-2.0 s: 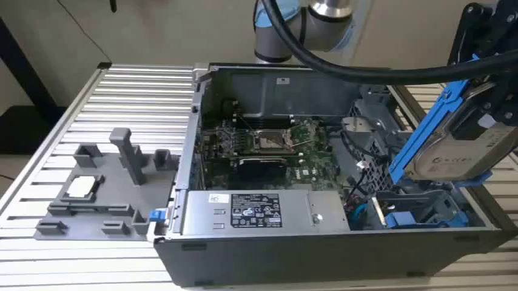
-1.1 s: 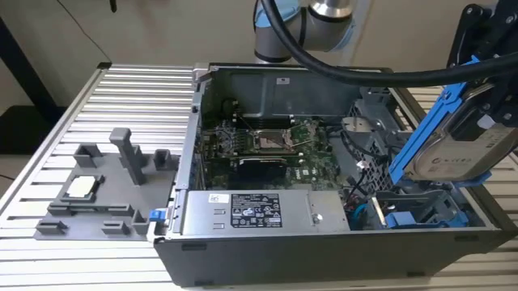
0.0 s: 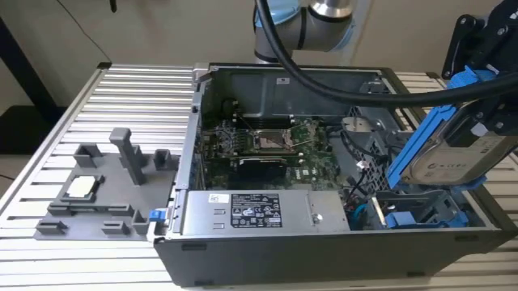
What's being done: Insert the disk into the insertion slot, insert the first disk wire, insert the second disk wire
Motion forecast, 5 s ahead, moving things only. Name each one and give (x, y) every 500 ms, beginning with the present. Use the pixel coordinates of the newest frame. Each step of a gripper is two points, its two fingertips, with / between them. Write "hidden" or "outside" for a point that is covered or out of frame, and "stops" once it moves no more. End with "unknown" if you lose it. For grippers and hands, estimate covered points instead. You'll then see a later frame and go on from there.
hard disk in blue caddy: (468, 135) (466, 139) (464, 142) (461, 145) (460, 147) (458, 149) (457, 151) (456, 153) (455, 154) stops
gripper: (444, 127)/(457, 143) (442, 130)/(454, 146) (440, 133)/(452, 149) (438, 136)/(450, 151) (436, 138)/(448, 154) (435, 141)/(446, 156) (433, 143)/(444, 158) (433, 145)/(444, 160) (434, 146)/(446, 161) stops

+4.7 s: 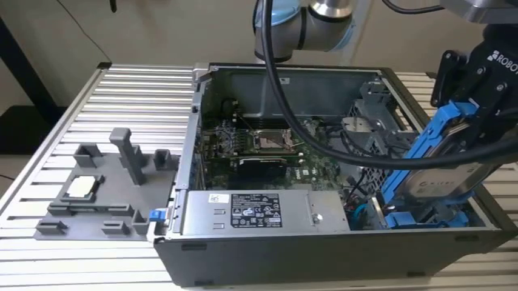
hard disk in blue caddy: (454, 156) (453, 158) (452, 160) (451, 162) (451, 163) (450, 164) (449, 165) (448, 165) (447, 166) (446, 167) (443, 170)
gripper: (434, 149)/(445, 164) (433, 151)/(444, 166) (431, 153)/(443, 168) (431, 155)/(442, 170) (430, 156)/(440, 171) (429, 156)/(440, 171) (428, 156)/(438, 171) (426, 156)/(436, 171) (425, 158)/(435, 172) (424, 159)/(434, 174) (422, 162)/(432, 177)

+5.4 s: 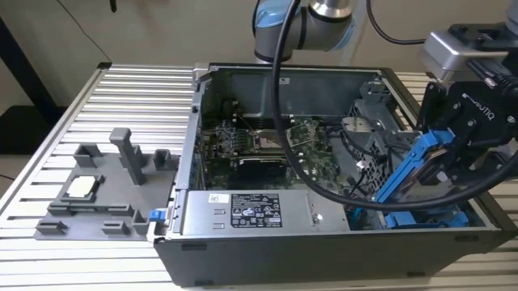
hard disk in blue caddy: (440, 172) (437, 175) (435, 178) (434, 179) (432, 183) (424, 194) (415, 205) (406, 217) stops
gripper: (419, 166)/(429, 180) (416, 170)/(425, 185) (414, 173)/(422, 188) (412, 176)/(420, 190) (411, 176)/(420, 191) (411, 176)/(420, 191) (411, 176)/(420, 191) (410, 173)/(422, 194) (411, 170)/(424, 193) (416, 162)/(431, 186) (421, 156)/(437, 180)

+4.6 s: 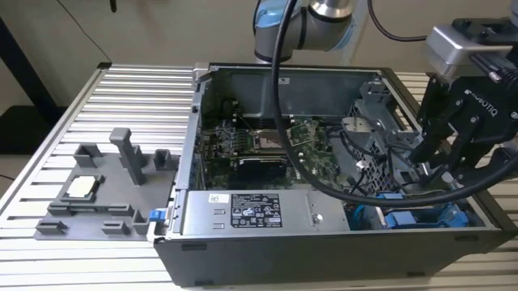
gripper: (418, 160)/(433, 184) (422, 156)/(438, 180) (432, 155)/(449, 179) (441, 154)/(459, 177) (441, 152)/(460, 174) (436, 149)/(454, 171) (436, 149)/(453, 170) (435, 149)/(452, 170) stops

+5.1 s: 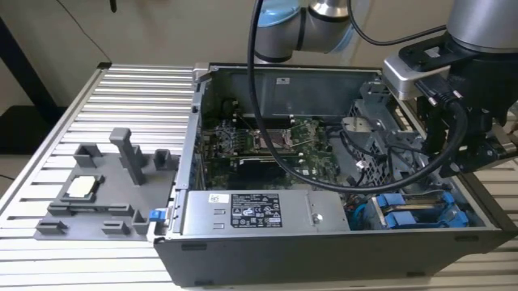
gripper: (431, 151)/(448, 171) (433, 153)/(446, 169) (434, 155)/(444, 168) (437, 159)/(441, 164) (437, 160)/(441, 165) (436, 161)/(440, 166) (437, 163)/(441, 168) (439, 164)/(443, 169) (440, 164)/(444, 170) stops

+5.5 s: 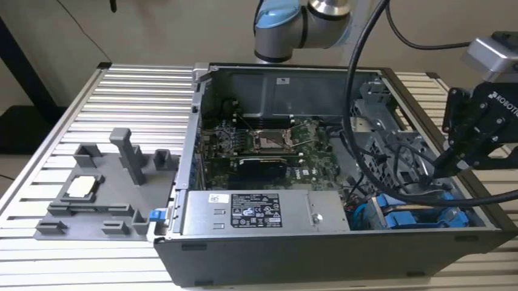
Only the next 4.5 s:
gripper: (442, 165)/(446, 171) (442, 168)/(446, 173) (442, 171)/(446, 176) (445, 176)/(449, 181) (447, 180)/(451, 185) (445, 180)/(449, 185) (441, 179)/(445, 185) (439, 182)/(442, 187) stops

